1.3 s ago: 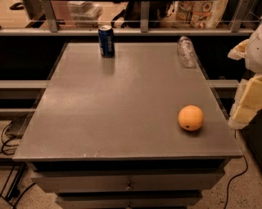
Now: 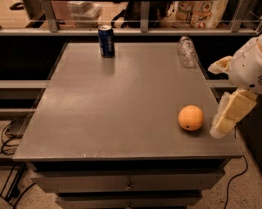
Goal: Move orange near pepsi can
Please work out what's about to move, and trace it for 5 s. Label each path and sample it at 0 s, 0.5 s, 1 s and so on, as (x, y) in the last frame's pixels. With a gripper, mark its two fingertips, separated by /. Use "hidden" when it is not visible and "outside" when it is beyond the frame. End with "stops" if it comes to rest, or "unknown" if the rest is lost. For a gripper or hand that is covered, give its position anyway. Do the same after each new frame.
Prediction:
orange: (191, 118) (191, 118) (191, 118) (191, 118) (193, 120) (188, 98) (183, 77) (181, 60) (179, 60) (161, 60) (144, 59)
robot gripper: (214, 134)/(209, 69) (198, 143)/(194, 81) (188, 148)/(185, 93) (182, 145)/(181, 103) (177, 130)/(179, 109) (171, 106)/(174, 87) (166, 82)/(170, 65) (163, 65)/(168, 48) (160, 64)/(166, 47) (145, 62)/(152, 46) (129, 59)/(137, 46)

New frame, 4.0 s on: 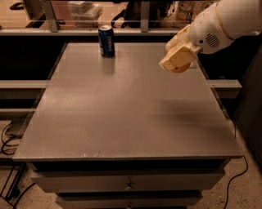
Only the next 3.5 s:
orange: (179, 60) (161, 60) (144, 59) (129, 59) (122, 58) (118, 58) (115, 58) (113, 58)
robot gripper: (160, 64)/(166, 47) (145, 62)/(152, 46) (129, 59)/(137, 46) (115, 58)/(124, 45) (108, 56)/(117, 45) (105, 56)/(114, 46) (103, 55)/(112, 46) (101, 54)/(110, 46)

